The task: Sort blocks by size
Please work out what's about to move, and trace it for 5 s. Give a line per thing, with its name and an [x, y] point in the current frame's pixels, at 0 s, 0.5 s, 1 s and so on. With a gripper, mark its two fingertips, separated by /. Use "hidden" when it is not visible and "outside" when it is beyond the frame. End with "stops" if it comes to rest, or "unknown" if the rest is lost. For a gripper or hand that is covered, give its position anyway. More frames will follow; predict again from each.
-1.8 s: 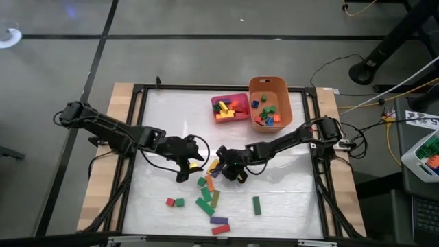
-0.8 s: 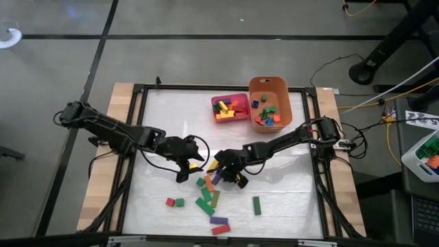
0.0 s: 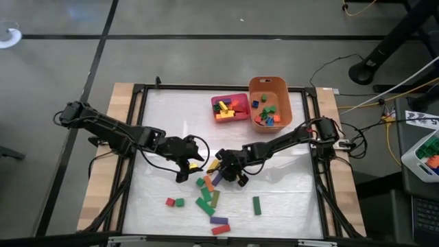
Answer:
purple rectangular block: [218, 178] [217, 176] hidden hidden hidden [243, 106] [243, 106] [243, 106] [243, 106] [243, 106] hidden
green cube: [200, 183] [199, 183] [199, 183] [199, 183] [199, 183] [199, 183] hidden hidden hidden [244, 121] [253, 118]
robot's left gripper: [204, 161]/[203, 169] [200, 167]/[198, 174] [195, 167]/[194, 174] [196, 164]/[195, 172] [198, 167]/[198, 175] [199, 177]/[196, 184] [202, 179]/[199, 186] [202, 178]/[199, 184] [207, 177]/[206, 181] [245, 132]/[244, 137] [259, 100]/[260, 105]
robot's right gripper: [223, 176]/[219, 172] [223, 173]/[219, 169] [227, 128]/[224, 125] [237, 102]/[235, 97] [238, 102]/[236, 95] [244, 125]/[241, 117] [243, 147]/[238, 140] [245, 169]/[241, 161] [255, 198]/[254, 189] [260, 212]/[264, 203] [258, 214]/[262, 205]

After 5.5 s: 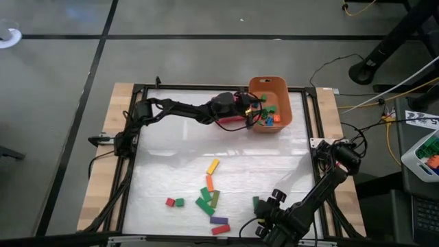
robot's left gripper: [263, 101]/[265, 109] [242, 101]/[244, 109] [228, 108]/[229, 116] [226, 113]/[226, 121] [224, 117]/[223, 124] [192, 117]/[193, 124] [181, 130]/[182, 137] [183, 138]/[183, 145] [181, 161]/[179, 168] [179, 188]/[176, 196] [182, 197]/[180, 206]
robot's right gripper: [258, 214]/[262, 205] [260, 215]/[265, 207] [254, 210]/[260, 204] [253, 210]/[260, 204] [252, 206]/[256, 203] [244, 161]/[246, 158] [236, 131]/[237, 127] [234, 111]/[234, 106] [235, 108]/[236, 98] [233, 115]/[234, 105] [231, 120]/[231, 109]

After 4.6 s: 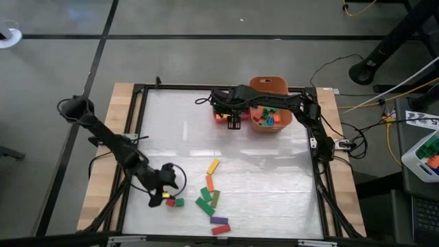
green cube: [180, 202] [180, 202] [180, 202] [186, 194] [217, 164] [241, 119] [249, 120] [256, 121] stops
robot's left gripper: [178, 190]/[176, 198] [183, 197]/[181, 206] [182, 197]/[181, 206] [186, 195]/[185, 200] [219, 165]/[219, 169] [243, 119]/[244, 123] [261, 99]/[264, 106] [242, 111]/[244, 118] [204, 136]/[204, 144] [187, 152]/[185, 160] [187, 151]/[185, 159]
robot's right gripper: [233, 116]/[233, 106] [231, 121]/[231, 111] [229, 131]/[228, 120] [233, 154]/[229, 144] [250, 171]/[246, 161] [262, 177]/[258, 168] [262, 178]/[257, 169] [249, 188]/[243, 179] [226, 183]/[218, 176] [219, 166]/[212, 158] [217, 167]/[210, 160]

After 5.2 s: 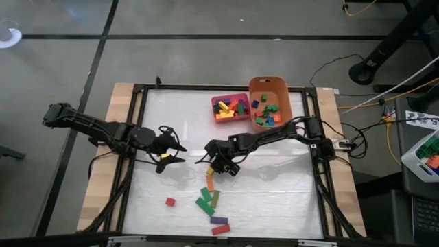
yellow rectangular block: [213, 167] [211, 165] [214, 157] [213, 157] [212, 158] [212, 158] hidden hidden hidden hidden hidden
robot's left gripper: [187, 151]/[185, 159] [187, 151]/[185, 159] [186, 153]/[184, 161] [184, 158]/[182, 167] [184, 159]/[182, 167] [184, 159]/[182, 167] [183, 159]/[181, 167] [183, 159]/[181, 167] [183, 159]/[182, 167] [183, 159]/[182, 167] [179, 175]/[177, 183]
robot's right gripper: [217, 168]/[210, 161] [215, 165]/[213, 163] [216, 134]/[216, 134] [216, 144]/[214, 142] [216, 158]/[210, 153] [216, 157]/[211, 152] [217, 158]/[213, 153] [219, 145]/[215, 142] [227, 112]/[224, 108] [230, 106]/[227, 101] [233, 116]/[230, 110]

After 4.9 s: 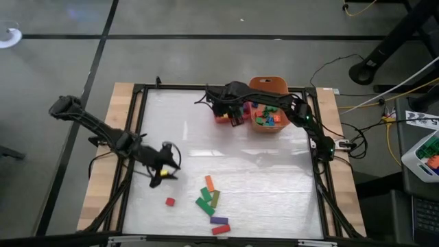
red cube: [170, 202] [170, 202] [170, 202] [185, 186] [199, 171] [217, 153] [236, 134] [254, 114] stops
robot's left gripper: [180, 170]/[178, 177] [171, 198]/[168, 206] [173, 196]/[170, 204] [177, 197]/[176, 201] [198, 176]/[198, 181] [224, 132]/[225, 137] [257, 108]/[258, 112] [262, 103]/[265, 110] [237, 114]/[239, 122] [205, 133]/[206, 142] [202, 157]/[201, 166]
robot's right gripper: [232, 113]/[230, 106] [229, 131]/[225, 124] [226, 149]/[222, 143] [228, 165]/[223, 159] [241, 171]/[236, 165] [252, 163]/[247, 157] [277, 163]/[274, 156] [278, 176]/[275, 169] [257, 185]/[254, 178] [230, 183]/[226, 177] [223, 175]/[218, 171]

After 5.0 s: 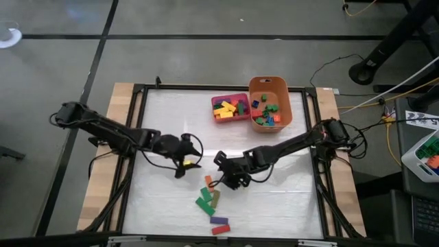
orange rectangular block: [209, 183] [209, 183] [209, 183] [211, 183] [211, 183] [221, 163] [228, 125] [222, 103] [220, 106] stops
robot's left gripper: [202, 157]/[201, 166] [212, 173]/[208, 182] [214, 177]/[208, 185] [215, 178]/[209, 185] [211, 181]/[208, 183] [222, 165]/[221, 168] [228, 125]/[228, 128] [221, 103]/[222, 106] [220, 103]/[222, 109] [208, 123]/[209, 128] [204, 136]/[204, 141]
robot's right gripper: [223, 175]/[218, 171] [230, 171]/[225, 165] [231, 176]/[227, 170] [231, 176]/[227, 170] [231, 176]/[227, 170] [236, 180]/[231, 173] [238, 191]/[233, 185] [232, 194]/[228, 187] [223, 198]/[219, 192] [218, 198]/[213, 192] [212, 197]/[210, 189]

